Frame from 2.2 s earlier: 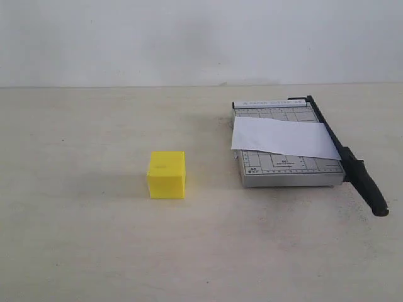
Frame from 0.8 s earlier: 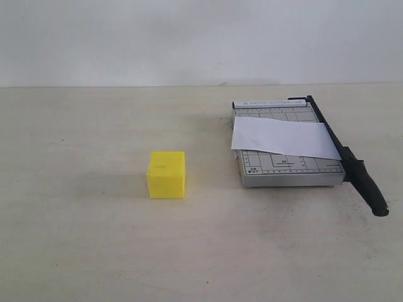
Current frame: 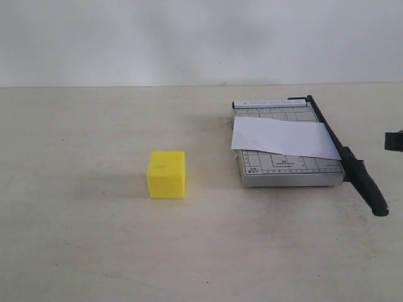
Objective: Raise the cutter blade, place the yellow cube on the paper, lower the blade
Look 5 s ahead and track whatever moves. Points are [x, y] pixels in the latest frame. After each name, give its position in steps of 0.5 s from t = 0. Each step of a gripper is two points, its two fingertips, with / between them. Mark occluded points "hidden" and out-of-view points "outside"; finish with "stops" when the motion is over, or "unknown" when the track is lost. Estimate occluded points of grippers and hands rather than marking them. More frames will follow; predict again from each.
black cutter blade arm: [350, 161] [350, 161] [350, 161] [353, 152] [360, 130] [362, 119] [364, 108] stops
robot's right gripper: [398, 141]/outside [356, 182]/[388, 182] [361, 184]/[390, 185] [367, 183]/[381, 183] [387, 112]/[402, 113] [384, 99]/outside outside outside outside outside outside

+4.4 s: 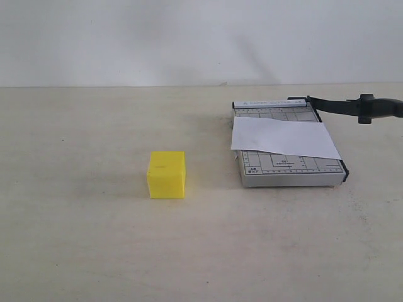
white paper sheet: [283, 137] [283, 137] [283, 137] [283, 137] [283, 137] [283, 137] [300, 139] [306, 139] stops
robot's left gripper: outside outside [139, 81]/[141, 81] [266, 117]/[268, 118] [305, 138]/[307, 139] [306, 152]/[308, 153] [328, 159]/[330, 160] [354, 133]/[357, 134] [291, 94]/[293, 95] [183, 144]/[185, 144] [156, 98]/[158, 100]
robot's right gripper: outside outside outside outside outside outside [401, 192]/[401, 192] [398, 193]/[398, 193] outside outside outside

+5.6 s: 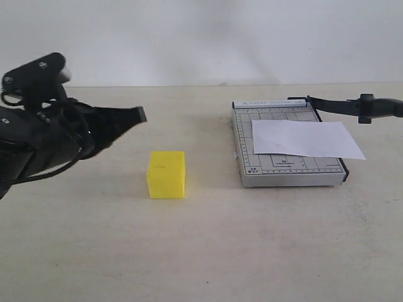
yellow cube: [166, 174] [166, 174] [166, 174] [172, 177] [183, 163] [225, 123] [281, 105] [288, 118] [288, 122] stops
robot's left gripper: [148, 135]/[151, 134] [155, 161]/[209, 168] [180, 172]/[229, 181] [189, 176]/[222, 183] [197, 155]/[230, 165] [263, 103]/[292, 126] [319, 108]/[341, 133] [321, 122]/[340, 148] [320, 126]/[339, 152] [320, 126]/[339, 152] [316, 114]/[342, 147]

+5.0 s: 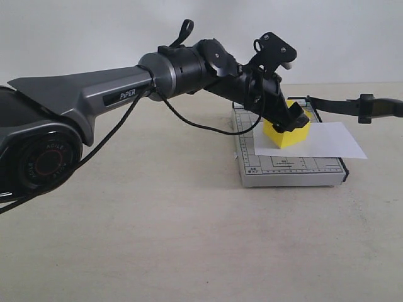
black cutter blade arm: [364, 108] [364, 108] [364, 108] [364, 108] [364, 108] [364, 108] [364, 108] [364, 108] [361, 121] [354, 149] [350, 161]
robot's left gripper: [316, 114]/[342, 147] [335, 50]/[372, 81] [326, 37]/[329, 39] [183, 32]/[185, 33] outside outside outside outside stops
robot's right gripper: outside outside outside outside outside outside [387, 85]/outside [384, 103]/outside [383, 111]/[398, 115] [367, 179]/[381, 184] [361, 193]/[374, 197]

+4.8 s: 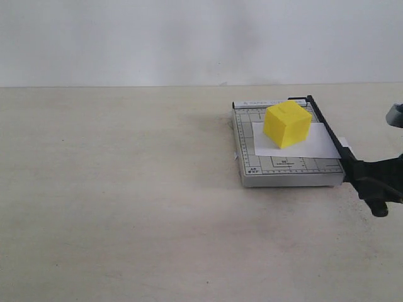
robot's right gripper: [361, 192]/[374, 196] [356, 185]/[379, 191] outside outside outside outside stops

